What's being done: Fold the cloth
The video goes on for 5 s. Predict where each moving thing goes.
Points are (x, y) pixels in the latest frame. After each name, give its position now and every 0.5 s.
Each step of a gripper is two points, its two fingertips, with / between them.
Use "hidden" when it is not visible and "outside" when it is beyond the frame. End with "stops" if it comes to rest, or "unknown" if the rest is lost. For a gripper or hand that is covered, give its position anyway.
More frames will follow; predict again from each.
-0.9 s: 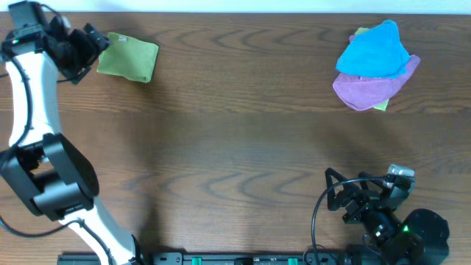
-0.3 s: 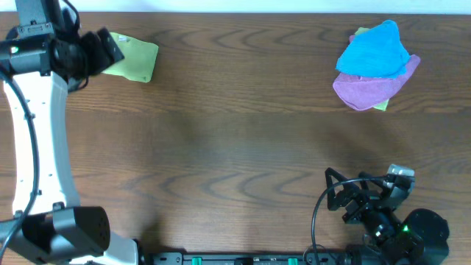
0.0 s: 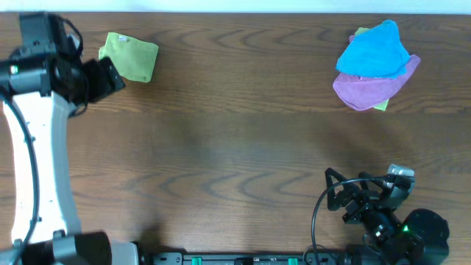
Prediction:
robot's left gripper: (83, 102)/(119, 84) (101, 132)/(136, 118) (113, 171)/(149, 165) (111, 195)/(149, 191) (110, 199)/(147, 195) stops
robot's right gripper: (329, 170)/(358, 173) (329, 170)/(358, 174) (329, 170)/(358, 174) (329, 170)/(358, 174) (329, 170)/(358, 174) (329, 170)/(358, 174) (329, 170)/(358, 174) (334, 169)/(367, 176) (330, 174)/(368, 174) (329, 178)/(367, 178) (330, 179)/(368, 179)

